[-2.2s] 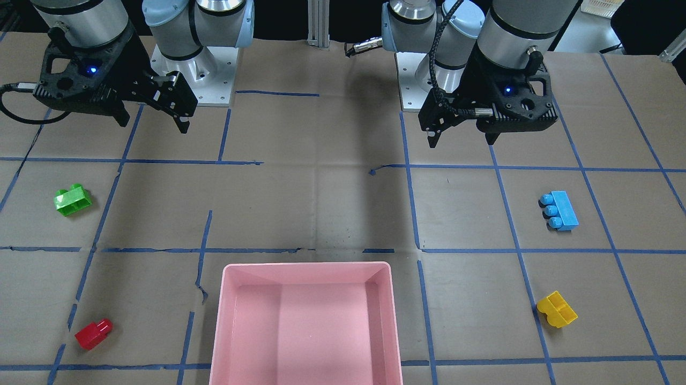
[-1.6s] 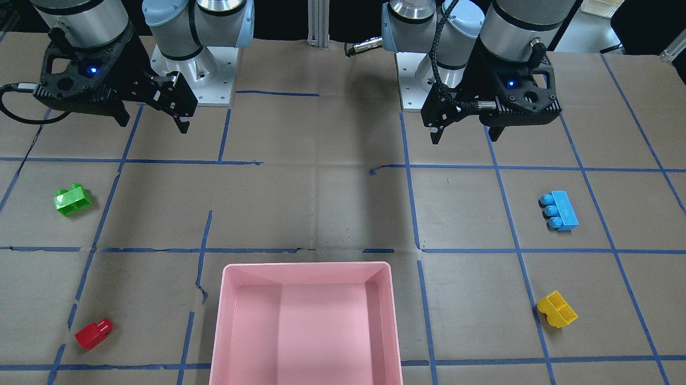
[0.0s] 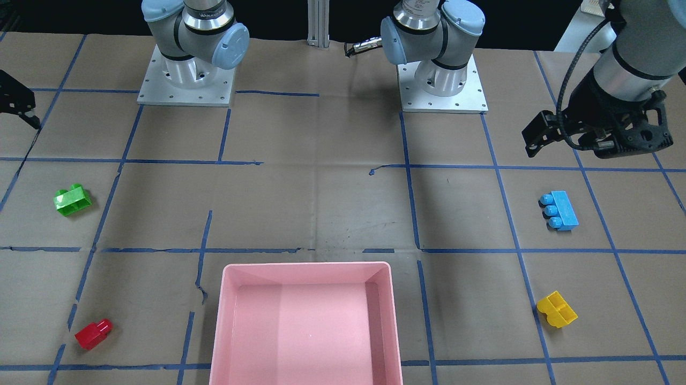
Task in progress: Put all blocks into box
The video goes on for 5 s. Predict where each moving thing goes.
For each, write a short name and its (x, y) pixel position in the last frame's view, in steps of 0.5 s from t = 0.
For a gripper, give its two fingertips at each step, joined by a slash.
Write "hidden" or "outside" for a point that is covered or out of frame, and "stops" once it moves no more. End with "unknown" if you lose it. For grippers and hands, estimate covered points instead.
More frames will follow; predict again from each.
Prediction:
green block: (73, 199) (73, 199) (73, 199) (73, 199) (73, 199) (73, 199) (73, 199) (73, 199) (74, 200) (60, 201) (41, 201)
blue block: (558, 211) (558, 211) (558, 211) (558, 211) (559, 211) (561, 212) (566, 215) (577, 221) (587, 226) (532, 253) (451, 289)
robot's left gripper: (577, 147)/(529, 153) (580, 177)/(538, 182) (578, 197)/(539, 199) (583, 211)/(545, 209) (579, 216)/(544, 213) (576, 217)/(543, 214) (571, 217)/(548, 216) (575, 219)/(552, 217) (591, 227)/(566, 225) (561, 258)/(532, 259) (460, 296)/(432, 303)
robot's right gripper: (36, 127)/outside (3, 136)/outside (38, 171)/outside (78, 181)/(37, 197) (86, 186)/(48, 204) (89, 191)/(51, 209) (89, 195)/(51, 213) (88, 190)/(52, 207) (88, 190)/(59, 204) (79, 193)/(51, 206) (50, 198)/(17, 209)

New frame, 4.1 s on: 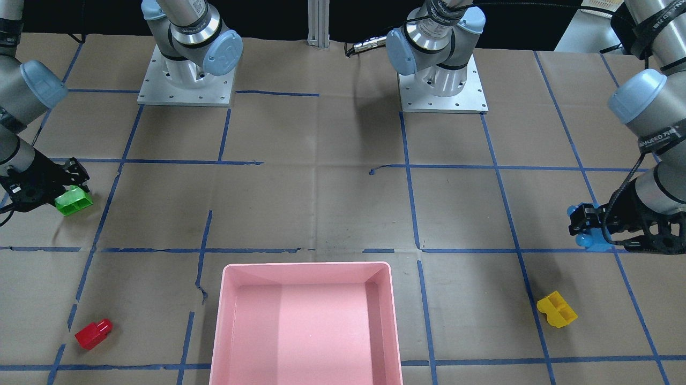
green block: (74, 200) (55, 201) (35, 202) (34, 202) (93, 203) (145, 227) (189, 274) (250, 314) (277, 331) (290, 341) (290, 341)
blue block: (590, 228) (508, 263) (427, 299) (364, 327) (356, 332) stops
robot's left gripper: (595, 233)/(569, 232) (532, 268)/(504, 271) (429, 307)/(400, 317) (364, 330)/(336, 342) (363, 326)/(321, 344) (403, 319)/(361, 340) (501, 290)/(462, 306) (560, 274)/(526, 289) (576, 287)/(544, 300) (577, 304)/(547, 315) (568, 307)/(551, 313)
robot's right gripper: (87, 191)/(60, 204) (71, 195)/(41, 207) (45, 198)/(11, 208) (56, 193)/(18, 200) (128, 197)/(90, 198) (168, 215)/(131, 214) (206, 264)/(167, 264) (276, 304)/(238, 306) (297, 331)/(256, 334) (289, 320)/(237, 323) (206, 296)/(150, 298)

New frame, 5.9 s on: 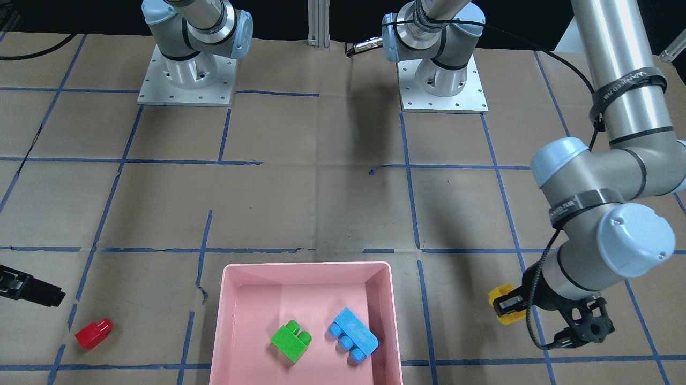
yellow block: (507, 304) (419, 308) (351, 312) (331, 314) (315, 317) stops
red block: (93, 334) (93, 334) (93, 334) (94, 333) (94, 333) (91, 335) (88, 337) (136, 313) (198, 284) (242, 302) (274, 311)
robot's left gripper: (505, 306)/(490, 312) (420, 308)/(404, 315) (353, 312)/(337, 319) (344, 308)/(317, 318) (362, 288)/(316, 303) (418, 230)/(368, 243) (496, 150)/(445, 158) (502, 129)/(453, 134) stops
robot's right gripper: (58, 304)/(13, 284) (66, 342)/(37, 309) (99, 350)/(76, 318) (109, 347)/(86, 317) (109, 344)/(91, 320) (106, 341)/(97, 329) (92, 344)/(83, 332) (108, 308)/(95, 297) (215, 283)/(198, 275) (278, 304)/(261, 298) (293, 320)/(257, 310)

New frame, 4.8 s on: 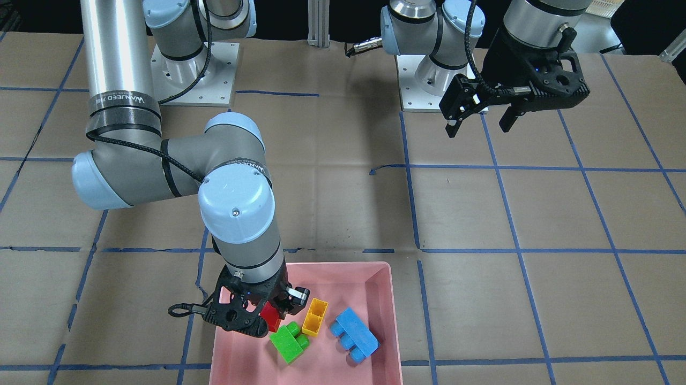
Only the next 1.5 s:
red block: (271, 313) (280, 308) (288, 302) (295, 297)
robot's right gripper: (287, 317)/(263, 310) (296, 313)/(251, 301) (278, 292)/(233, 279) (214, 223)/(163, 215)

